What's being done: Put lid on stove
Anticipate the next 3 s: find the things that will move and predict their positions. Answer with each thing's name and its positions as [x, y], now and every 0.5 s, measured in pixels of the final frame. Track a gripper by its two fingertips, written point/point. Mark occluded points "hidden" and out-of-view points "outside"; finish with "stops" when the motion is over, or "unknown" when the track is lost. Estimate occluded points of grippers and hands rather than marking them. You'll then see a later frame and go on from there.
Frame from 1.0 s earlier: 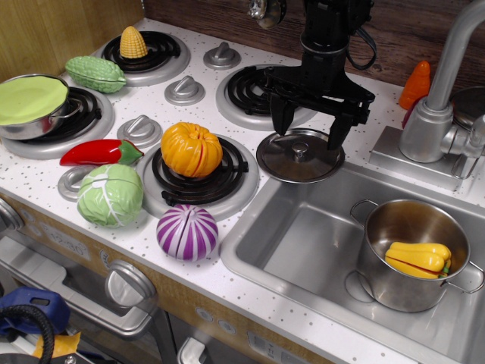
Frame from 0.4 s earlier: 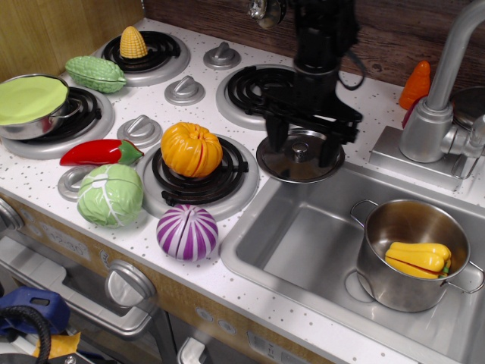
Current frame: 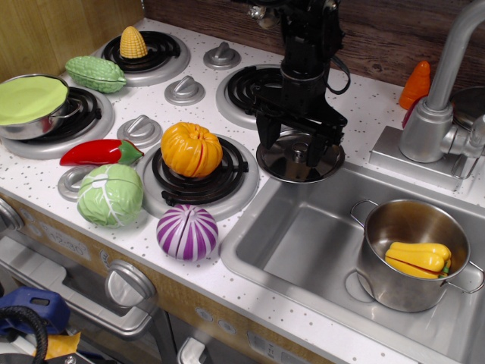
round steel pot lid: [300, 155] [300, 156] [299, 156] [293, 145] [274, 116] [270, 91] [268, 89]
black robot gripper: [267, 149]/[312, 167] [273, 149]/[305, 162] [288, 155]/[303, 160] [281, 141]/[298, 148] [264, 113]/[279, 120] [259, 87]/[273, 95] [252, 77]/[274, 91]

